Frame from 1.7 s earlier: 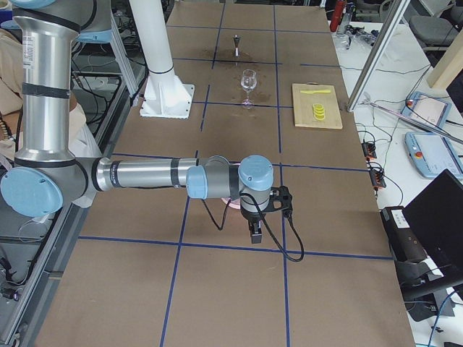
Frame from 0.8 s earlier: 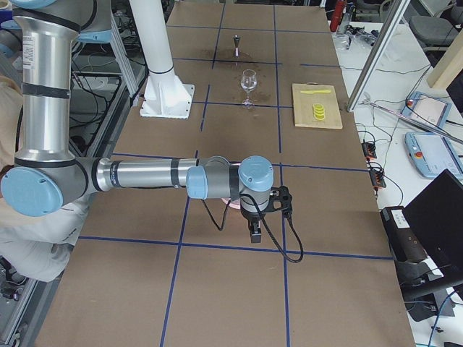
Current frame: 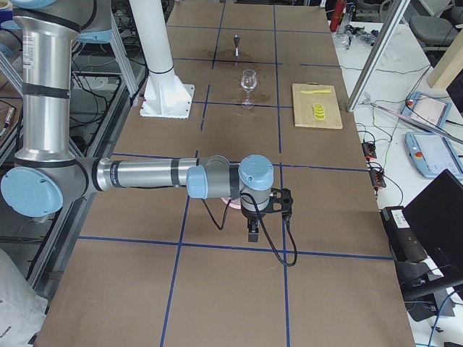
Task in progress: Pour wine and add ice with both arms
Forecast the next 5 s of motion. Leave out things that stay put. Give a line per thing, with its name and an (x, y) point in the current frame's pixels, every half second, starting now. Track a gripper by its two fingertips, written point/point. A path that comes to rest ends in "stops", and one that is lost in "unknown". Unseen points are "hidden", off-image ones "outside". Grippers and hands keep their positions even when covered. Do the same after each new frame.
robot's left gripper: outside outside outside/(259, 1) (261, 21)/(256, 24) (249, 32)/(244, 37) (240, 34)/(236, 40) (237, 35)/(233, 42) (234, 39)/(231, 46) (235, 43)/(232, 51) (235, 45)/(232, 52) (236, 47)/(233, 53)

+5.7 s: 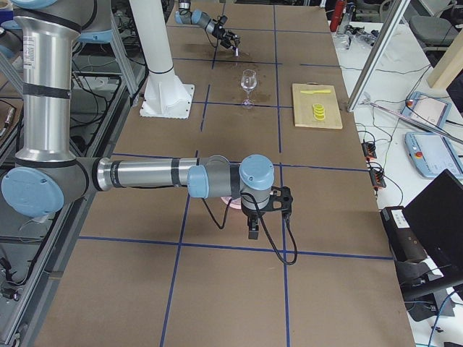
steel jigger: (237, 46) (237, 45) (237, 44) (237, 43) (238, 43) (241, 48) (241, 54) (243, 57) (244, 57) (246, 57) (251, 58)
robot's left gripper: (239, 44)/(235, 50) (239, 46)/(236, 51) (239, 47)/(238, 49) (239, 45)/(238, 47) (241, 47)/(240, 48) (245, 50)/(243, 52) (245, 58)/(244, 60) (249, 61)/(247, 64) (252, 62)/(251, 65) (255, 60)/(253, 64) (259, 60)/(257, 63)

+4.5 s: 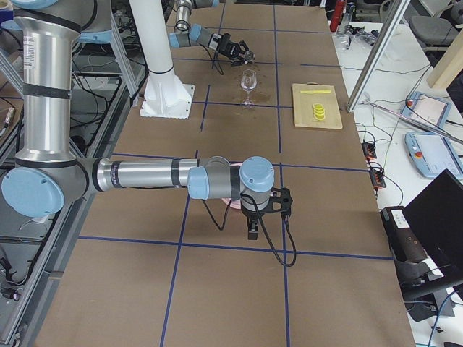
steel jigger: (246, 57) (250, 58) (253, 58) (254, 57) (255, 56) (255, 51) (252, 42) (250, 35) (248, 31) stops
robot's left gripper: (255, 60)/(253, 64) (258, 60)/(257, 63) (260, 60)/(258, 63) (260, 59)/(258, 62) (260, 58)/(259, 61) (261, 54)/(259, 58) (258, 43)/(257, 47) (254, 32)/(252, 36) stops

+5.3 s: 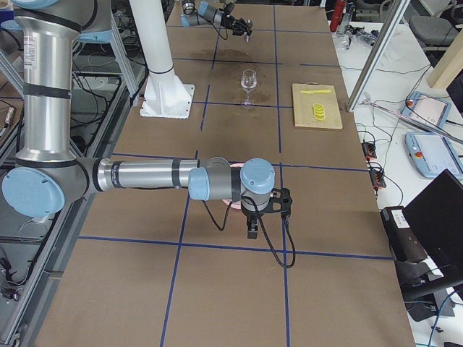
steel jigger: (248, 30) (246, 37) (245, 40) (244, 43) (243, 46) stops
robot's left gripper: (251, 34)/(250, 36) (250, 39)/(249, 41) (246, 48)/(245, 49) (246, 49)/(245, 50) (245, 49)/(245, 51) (245, 49)/(244, 51) (245, 49)/(244, 52) (245, 48)/(243, 52) (241, 46)/(235, 53) (237, 39)/(230, 46) (243, 28)/(237, 36)
robot's right gripper: (252, 207)/(251, 232) (252, 207)/(251, 232) (252, 206)/(252, 231) (252, 206)/(252, 231) (252, 206)/(251, 231) (252, 206)/(251, 231) (252, 205)/(252, 231) (252, 204)/(252, 229) (252, 203)/(252, 228) (252, 202)/(252, 227) (252, 194)/(253, 219)

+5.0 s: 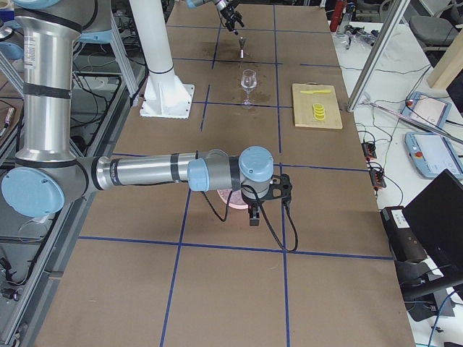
clear ice cube: hidden (241, 196) (241, 196) (241, 196) (241, 196) (243, 191) (244, 186) (249, 146) (252, 101) (247, 70) (246, 62)
robot's left gripper: (243, 28)/(238, 35) (248, 22)/(242, 27) (243, 16)/(239, 19) (242, 15)/(239, 17) stops
robot's right gripper: (252, 193)/(253, 218) (243, 171)/(245, 193) (240, 171)/(241, 191) (241, 180)/(241, 199) (242, 177)/(242, 194) (244, 180)/(244, 191) (244, 181)/(244, 186) (255, 146)/(255, 151) (255, 95)/(254, 99) (247, 63)/(246, 67) (247, 59)/(245, 63)

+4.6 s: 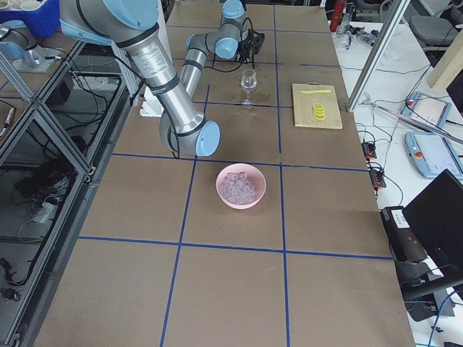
clear ice cube: (246, 62) (246, 62) (246, 63) (248, 73) (249, 84) hidden hidden hidden hidden (249, 84) (249, 84)
robot's left gripper: (244, 13)/(242, 15) (244, 13)/(241, 15) (244, 13)/(242, 15) (244, 13)/(242, 15) (244, 13)/(242, 15) (245, 12)/(242, 15) (245, 12)/(242, 15) (245, 12)/(242, 14) (245, 12)/(242, 15) (246, 11)/(242, 16) (250, 4)/(245, 10)
robot's right gripper: (247, 60)/(245, 64) (247, 60)/(246, 63) (248, 61)/(246, 65) (249, 61)/(246, 67) (251, 60)/(246, 69) (256, 74)/(251, 83) (264, 112)/(262, 121) (275, 161)/(275, 173) (266, 197)/(268, 211) (261, 198)/(264, 221) (261, 201)/(265, 224)

